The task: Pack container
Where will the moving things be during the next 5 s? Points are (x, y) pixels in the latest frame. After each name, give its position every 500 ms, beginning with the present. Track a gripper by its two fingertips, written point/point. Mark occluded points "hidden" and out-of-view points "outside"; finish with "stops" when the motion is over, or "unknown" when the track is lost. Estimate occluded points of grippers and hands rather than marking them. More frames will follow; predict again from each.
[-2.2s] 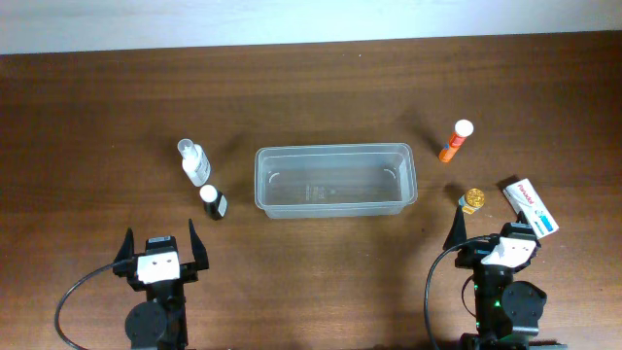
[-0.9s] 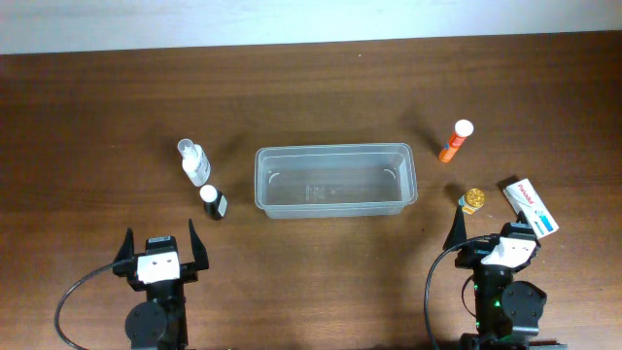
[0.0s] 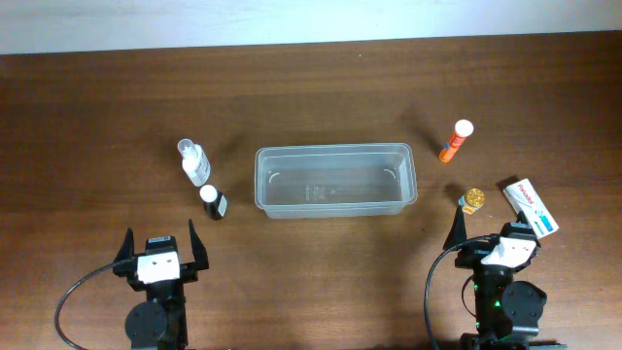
orange tube with white cap: (456, 141) (456, 141) (456, 141) (456, 141) (456, 141) (456, 141) (456, 141) (456, 141) (456, 141) (463, 135) (431, 100)
robot's right gripper: (461, 208)/(513, 213) (461, 208)/(513, 213) (508, 170)/(570, 182) (510, 102)/(574, 115) (487, 99)/(542, 109) (453, 119)/(492, 125) (447, 125)/(475, 129) (449, 127)/(467, 130) (451, 129)/(464, 132) (456, 128)/(465, 129) (430, 62)/(439, 60)

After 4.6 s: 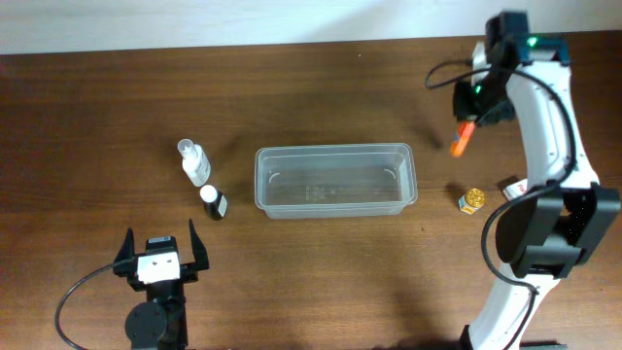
orange tube with white cap: (465, 133) (423, 91) (346, 131) (328, 166) (322, 159) (308, 164) (306, 163) (308, 162) (310, 162) (312, 161) (315, 160)
robot's right gripper: (460, 114)/(468, 114) (411, 67)/(421, 65) (329, 115)/(337, 110) (312, 148)/(318, 143) (304, 146)/(308, 141) (291, 156)/(294, 150) (302, 148)/(304, 142) (297, 154)/(298, 149) (298, 153)/(300, 148) (298, 155)/(302, 145) (297, 160)/(304, 140)

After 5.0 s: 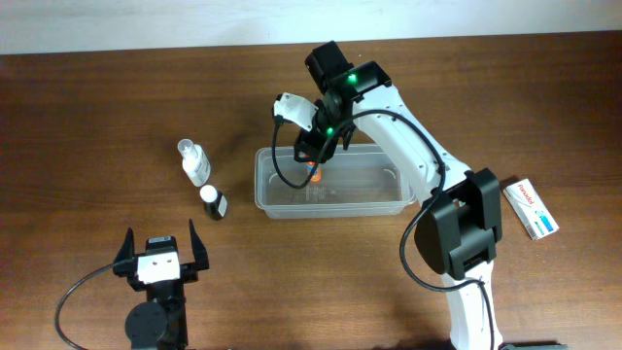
small jar with gold lid: hidden hidden hidden (471, 200) (471, 200) (471, 201) (475, 187) (450, 148) (393, 139) (362, 155) (348, 167)
robot's right gripper: (297, 160)/(304, 140) (306, 91)/(329, 69) (478, 81)/(516, 90) (466, 153)/(499, 167) (449, 196)/(480, 210) (456, 199)/(474, 207) (461, 195)/(473, 200) (441, 131)/(456, 133) (371, 138)/(386, 136) (349, 156)/(364, 155) (336, 173)/(351, 173)

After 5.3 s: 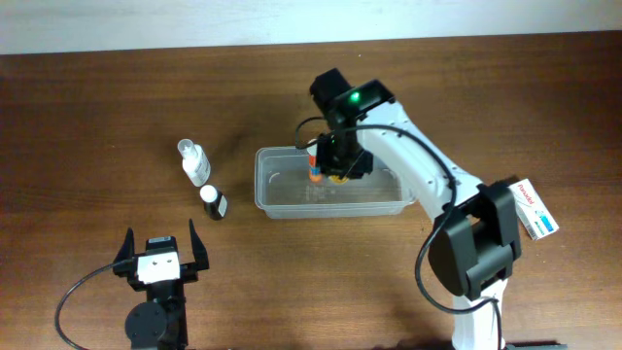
small jar with gold lid: (339, 175) (329, 190) (332, 186) (362, 168) (369, 174) (376, 182) (366, 182) (356, 186) (351, 193) (346, 194) (345, 194)
robot's right gripper: (325, 177)/(340, 179) (320, 189)/(334, 191) (323, 183)/(337, 185) (346, 164)/(361, 163) (355, 174)/(369, 172) (360, 190)/(372, 182) (347, 180)/(360, 176) (339, 181)/(352, 181) (337, 193)/(350, 193) (330, 191)/(342, 191) (330, 191)/(342, 191)

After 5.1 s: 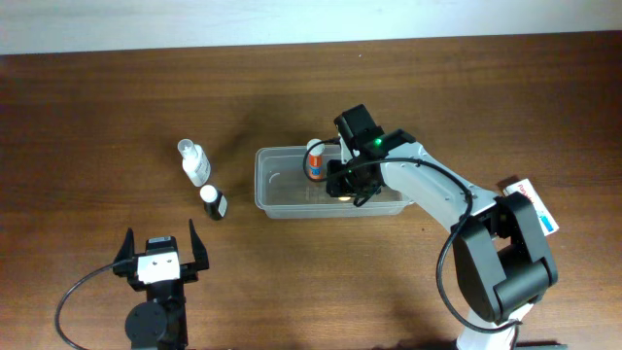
robot's left gripper: (133, 230)/(188, 222) (133, 230)/(188, 222) (133, 230)/(188, 222) (133, 230)/(188, 222) (133, 230)/(188, 222) (133, 230)/(188, 222) (133, 230)/(188, 222) (120, 222)/(179, 212) (40, 190)/(128, 174) (78, 6)/(156, 39) (152, 67)/(202, 89)
robot's right gripper: (328, 191)/(344, 191) (326, 191)/(345, 191) (325, 185)/(344, 185) (350, 180)/(350, 180) (359, 172)/(359, 172) (499, 98)/(543, 123) (602, 128)/outside (615, 135)/outside stops

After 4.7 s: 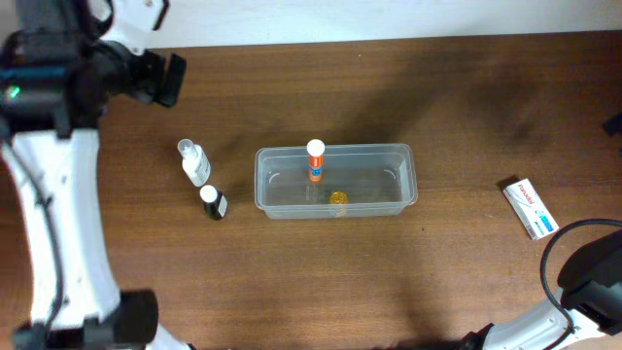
robot's left gripper: (124, 42)/(184, 69) (154, 73)/(203, 94) (172, 116)/(199, 124) (170, 138)/(200, 145) (170, 138)/(201, 142) (178, 135)/(213, 143) (169, 139)/(202, 145) (176, 155)/(205, 160) (177, 153)/(204, 157) (181, 154)/(201, 157) (185, 155)/(198, 157)

